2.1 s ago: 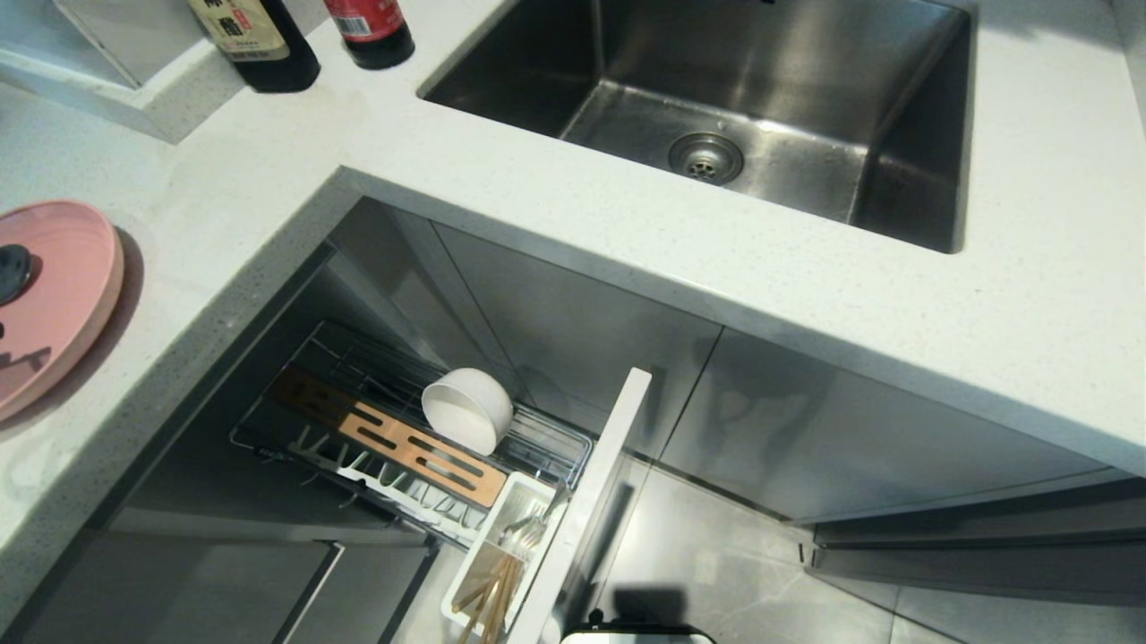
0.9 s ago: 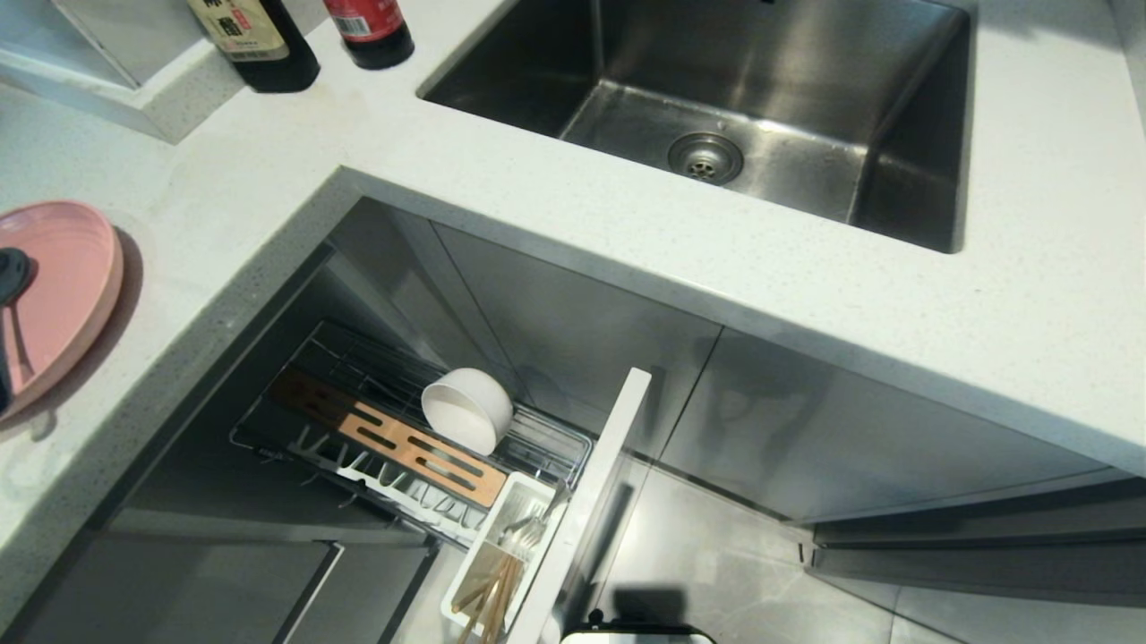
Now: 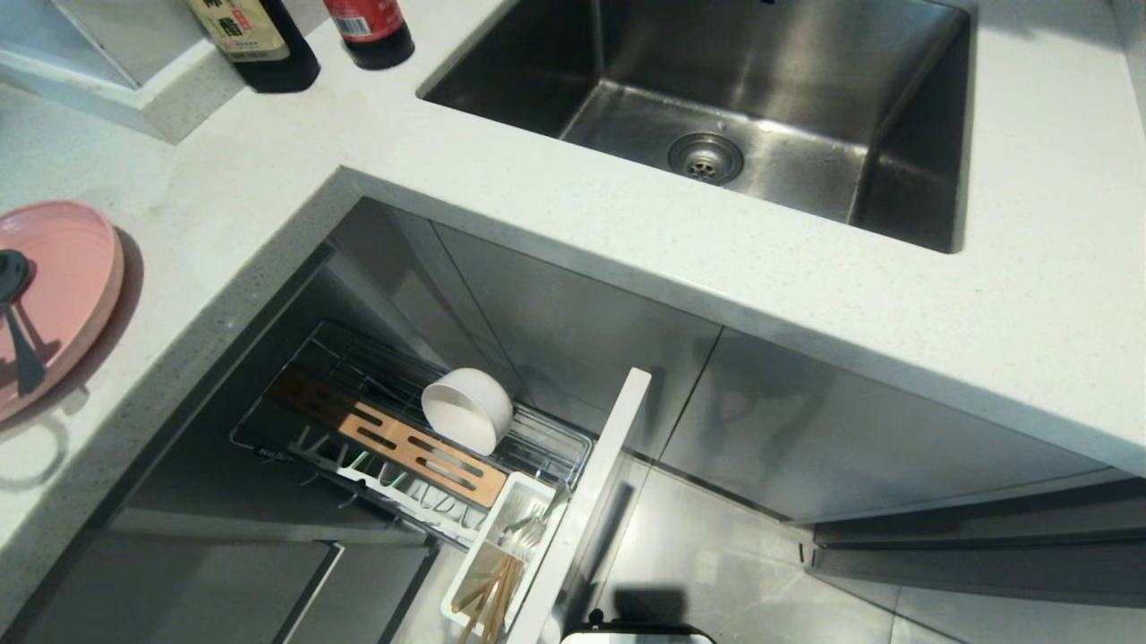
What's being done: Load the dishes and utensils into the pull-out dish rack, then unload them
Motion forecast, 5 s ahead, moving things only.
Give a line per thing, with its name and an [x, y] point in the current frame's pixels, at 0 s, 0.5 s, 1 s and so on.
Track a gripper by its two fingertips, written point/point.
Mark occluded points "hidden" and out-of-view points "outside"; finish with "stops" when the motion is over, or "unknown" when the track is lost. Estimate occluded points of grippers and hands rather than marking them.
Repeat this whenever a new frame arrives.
metal spoon: [5, 286] [5, 286] [5, 286] [5, 286] [5, 288] [5, 290] hidden hidden [118, 207] [208, 408] [279, 479]
robot's left gripper: outside outside outside/[37, 330] outside/[76, 328] outside/[26, 354] outside/[5, 362] outside outside [90, 190]/[88, 181] [219, 469]/[221, 468] [278, 532]/[282, 532]

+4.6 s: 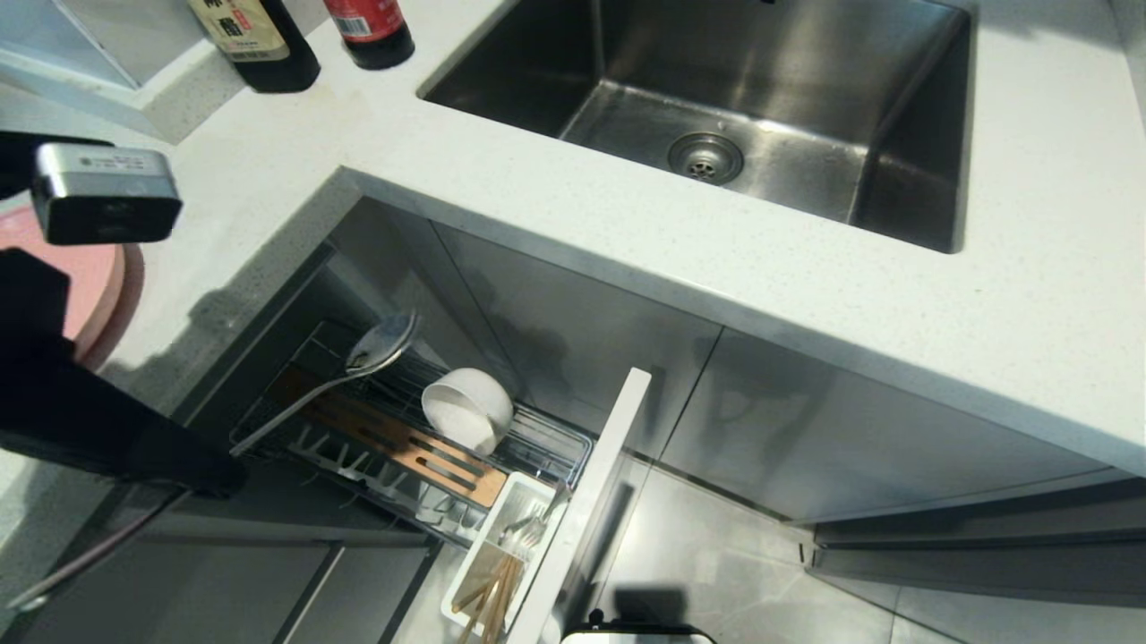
metal spoon: [229, 454] [292, 485] [336, 525] [354, 592] [345, 634] [381, 640] [407, 627] [434, 614] [456, 606] [473, 598] [484, 591]
robot's left gripper: [228, 494]/[231, 492] [284, 536]/[288, 537] [318, 551]/[322, 553] outside outside outside outside outside [444, 636]/[448, 638] [461, 625]/[465, 627] [474, 616]/[478, 617]

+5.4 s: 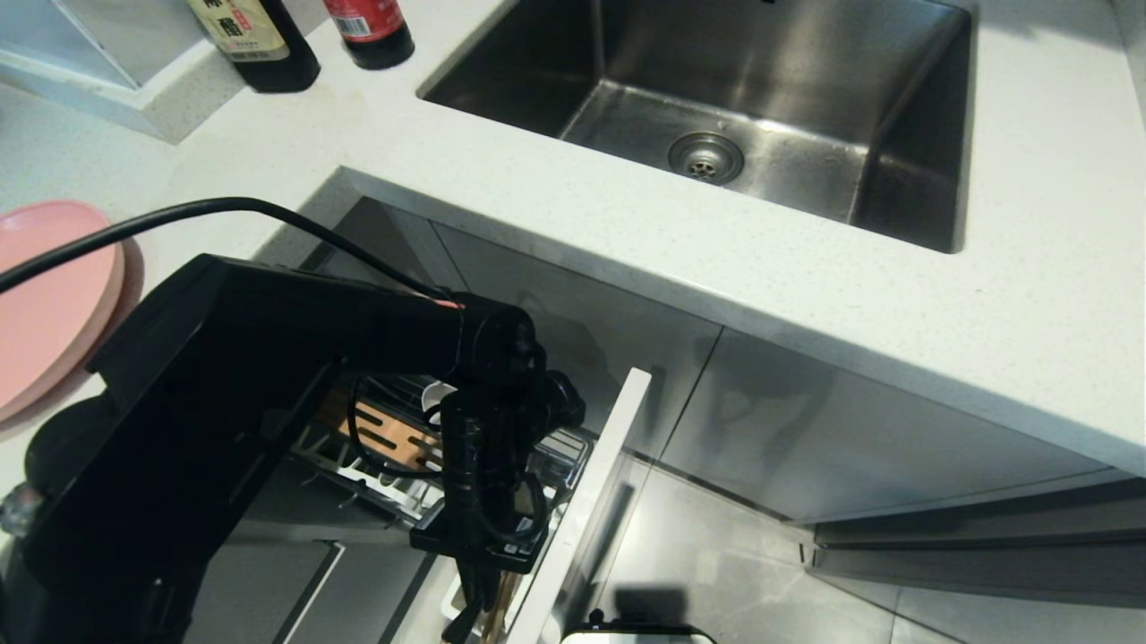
robot's left gripper: [479, 614]/[483, 615] [483, 610]/[487, 612] [480, 608]/[492, 612] [451, 594]/[518, 611] [417, 559]/[511, 576] [400, 548]/[422, 552] [347, 488]/[349, 488] [206, 279]/[208, 278] outside outside outside

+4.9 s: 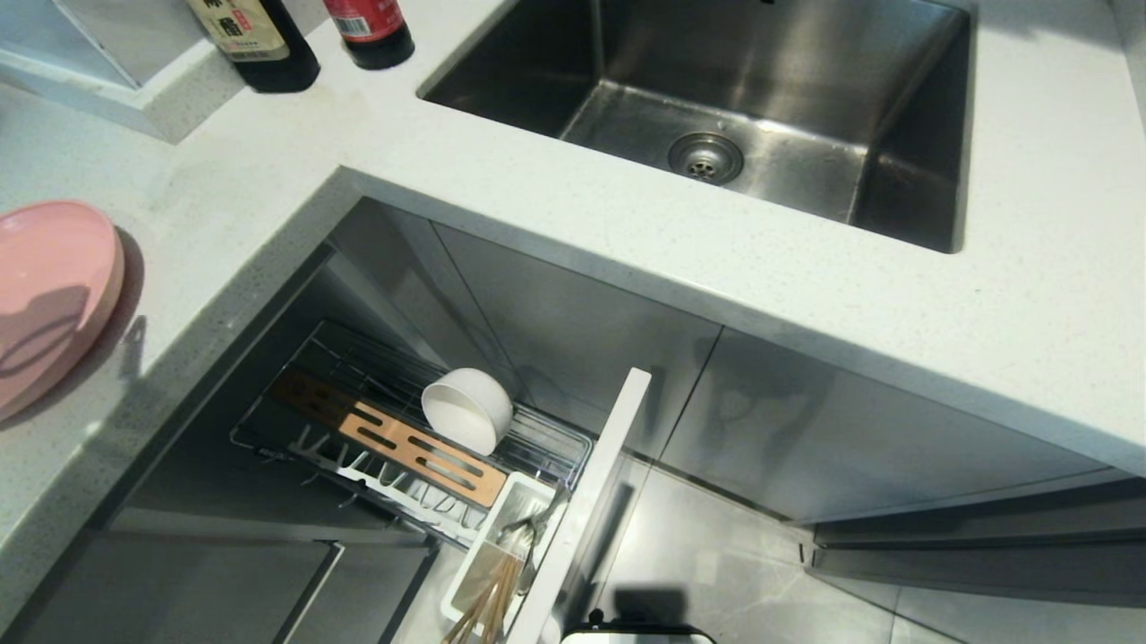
robot's left gripper: outside outside/[71, 260] outside/[124, 265] outside/[151, 258] [12, 302]/[165, 254] [18, 303]/[170, 255] [41, 295]/[142, 265] [84, 276]/[87, 275] [11, 231]/[14, 230] outside outside

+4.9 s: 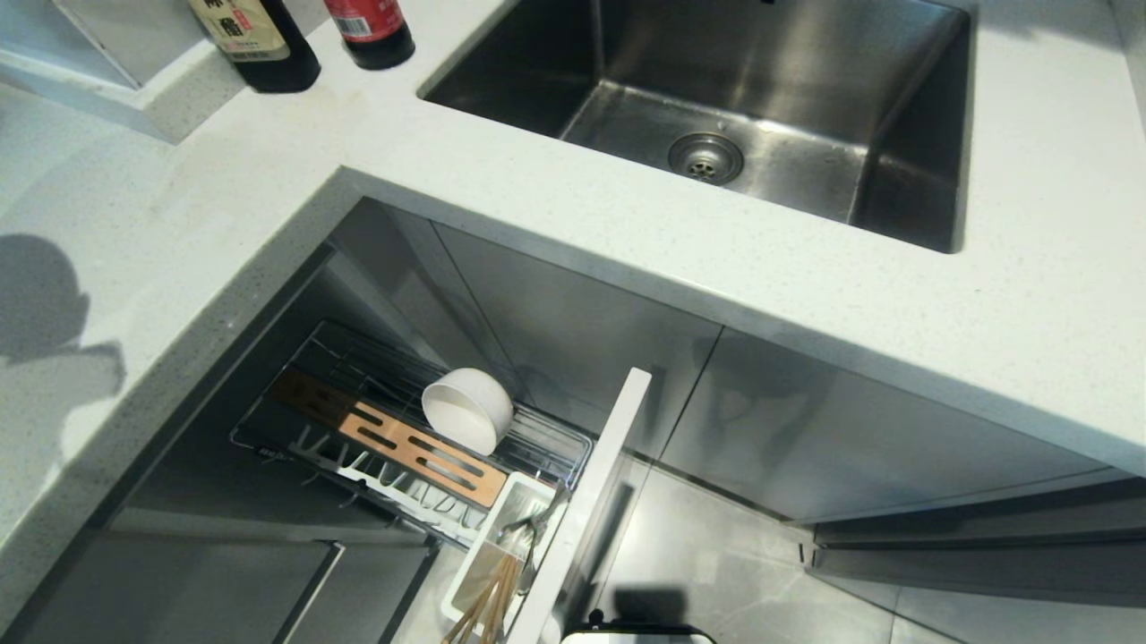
pink plate: hidden hidden hidden hidden [17, 268] [82, 347] [179, 379] [262, 399] [325, 427] [360, 454] [375, 481]
robot's left gripper: outside outside outside outside outside outside [88, 206]/[88, 203] [221, 258]/[221, 256] [293, 309]/[293, 307] [318, 337]/[318, 335] [338, 386]/[338, 384]

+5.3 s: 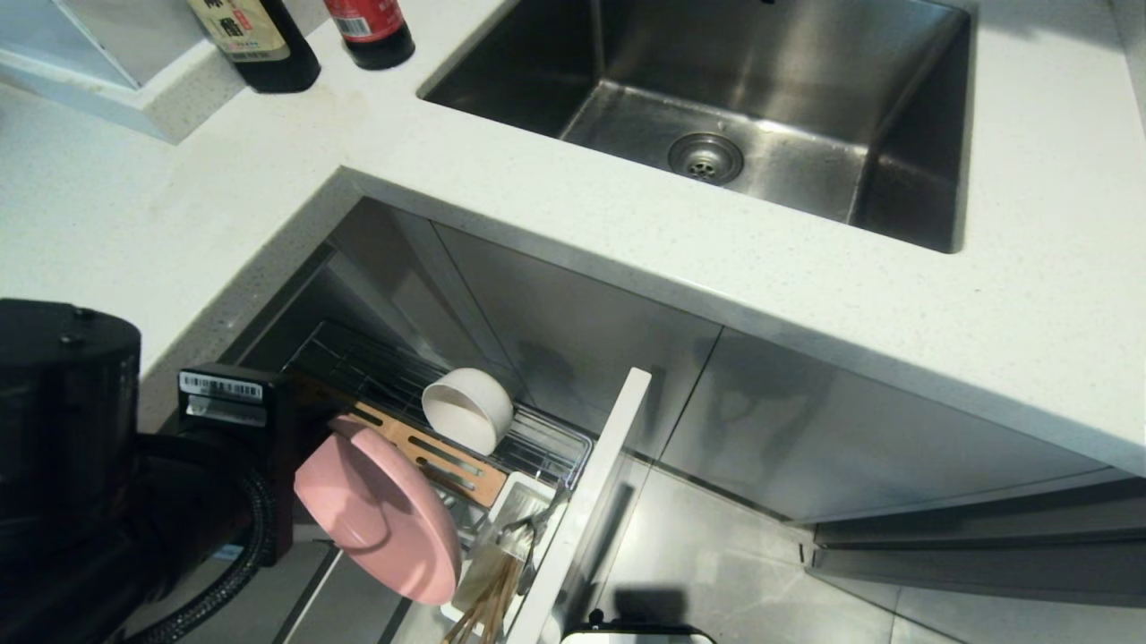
pink plate: [374, 508] [385, 502] [397, 496] [399, 482] [398, 467] [399, 467] [403, 475] [406, 472] [404, 465] [402, 473] [401, 478]
robot's left gripper: [333, 414]/[333, 413] [334, 442]/[334, 440] [364, 424]/[364, 422] [358, 419]/[358, 417] [348, 399]/[348, 398] [351, 396]/[351, 394] [362, 413]/[361, 411] [352, 395]/[352, 394] [337, 395]/[337, 393] [335, 406]/[335, 405] [343, 418]/[343, 416]

